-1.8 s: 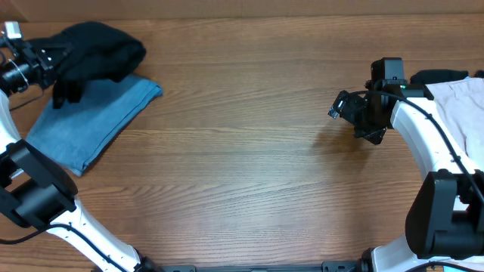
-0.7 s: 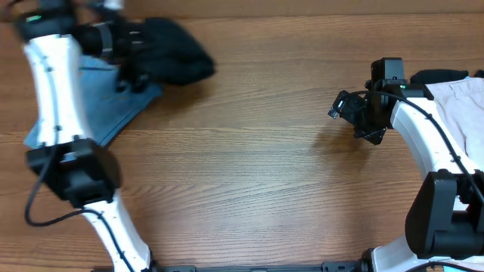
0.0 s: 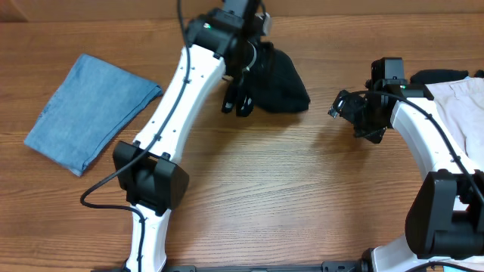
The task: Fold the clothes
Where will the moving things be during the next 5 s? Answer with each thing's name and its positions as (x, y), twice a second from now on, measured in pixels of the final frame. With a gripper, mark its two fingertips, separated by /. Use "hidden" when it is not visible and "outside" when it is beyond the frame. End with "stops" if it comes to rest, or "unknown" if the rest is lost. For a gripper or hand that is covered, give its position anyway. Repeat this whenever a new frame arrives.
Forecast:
black shorts: (270, 82) (290, 23) (287, 9) (284, 23) (281, 38) (291, 38) (291, 42) (299, 73) (300, 107) (301, 116) (301, 116)
folded blue denim garment: (91, 112) (91, 112) (91, 112) (91, 112) (91, 112) (91, 112) (91, 112) (91, 112) (91, 112) (91, 112) (70, 108)
robot's left gripper: (265, 65)/(266, 64) outside outside outside (285, 14)/(286, 12) (284, 27)/(299, 11) (243, 22)/(260, 6) (156, 59)/(178, 43) (117, 102)/(117, 102) (138, 135)/(139, 135) (105, 113)/(105, 113)
robot's right gripper: (330, 111)/(359, 130) (302, 53)/(308, 73) (286, 14)/(285, 38) outside/(292, 13) (304, 3)/(303, 16) (306, 13)/(306, 13) (309, 19)/(309, 19) (319, 42)/(319, 43) (300, 98)/(301, 98) (314, 108)/(315, 108) (313, 108)/(314, 108)

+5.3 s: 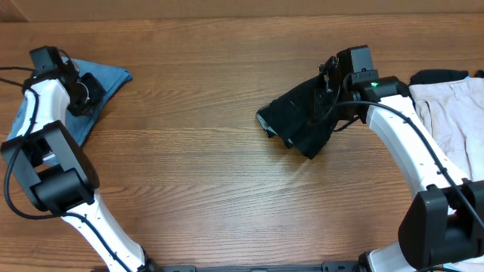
black shorts: (301, 116) (301, 116) (301, 116) (301, 116) (249, 87) (209, 85) (242, 103) (269, 111) (282, 114) stops
folded blue denim garment: (67, 108) (68, 108) (68, 108) (73, 106) (80, 96) stops
robot's left gripper: (102, 96)/(102, 96) (22, 122)/(22, 122) (24, 146)/(24, 146) (45, 149)/(45, 149) (73, 108)/(73, 108) (121, 91)/(121, 91) (123, 91)/(123, 91) (165, 73)/(173, 70) (241, 95)/(241, 95) (224, 95)/(224, 95) (247, 112)/(247, 112)
robot's right gripper: (310, 110)/(312, 110) (311, 112)/(312, 112) (311, 112)/(312, 112) (311, 112)/(312, 112) (267, 64)/(268, 64) (205, 58)/(205, 58) (265, 112)/(265, 113) (296, 124)/(327, 125) (314, 92)/(314, 92) (335, 126)/(335, 126) (324, 99)/(324, 99)

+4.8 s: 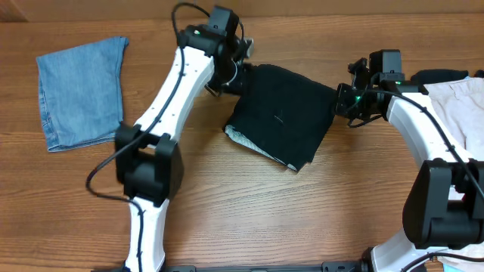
black shorts: (282, 115) (282, 115) (282, 115) (255, 102) (220, 86) (184, 83) (145, 88) (114, 92) (110, 94) stops
robot's left gripper: (246, 87)/(246, 87) (244, 114)/(245, 114) (224, 116)/(256, 122) (245, 127)/(262, 130) (215, 88)/(216, 88) (139, 83)/(140, 83) (77, 81)/(79, 81) (81, 124)/(84, 122) (45, 98)/(73, 73) (103, 122)/(104, 122) (160, 74)/(163, 73)
robot's right gripper: (329, 106)/(329, 106) (318, 117)/(318, 117) (318, 117)/(318, 117) (319, 117)/(319, 117) (348, 79)/(376, 92) (351, 80)/(380, 94) stops

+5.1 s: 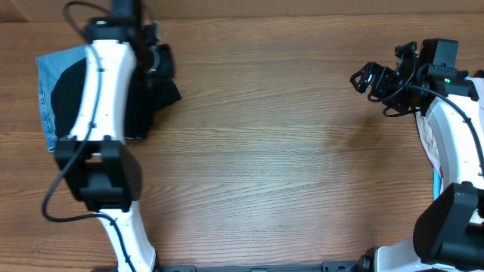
black shorts: (110, 94) (106, 94) (102, 95) (84, 100) (76, 104) stops
folded blue denim garment: (82, 93) (82, 93) (82, 94) (69, 95) (60, 95) stops
robot's left gripper: (164, 77)/(173, 74) (179, 62)/(179, 62) (166, 99)/(166, 99) (119, 122)/(119, 122) (134, 103)/(138, 102) (116, 84)/(116, 84) (131, 86)/(131, 86) (64, 83)/(64, 83) (63, 45)/(64, 44) (123, 29)/(158, 14) (123, 29)/(158, 14)

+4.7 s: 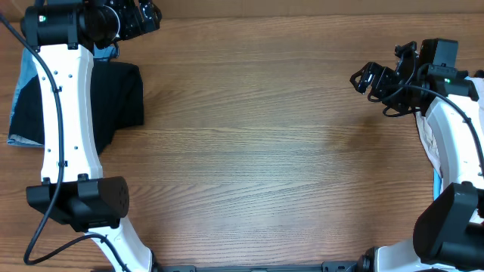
robot's left gripper: (123, 29)/(158, 14) (122, 29)/(158, 14) (122, 29)/(158, 14) (122, 29)/(158, 14) (122, 29)/(158, 14) (122, 29)/(158, 14) (122, 29)/(158, 14) (89, 37)/(138, 26) (134, 144)/(171, 141) (137, 157)/(172, 153) (132, 160)/(171, 159)
robot's right gripper: (352, 80)/(380, 94) (352, 75)/(382, 87) (373, 178)/(423, 146) (332, 165)/(372, 143) (326, 159)/(364, 144) (323, 162)/(359, 152) stops

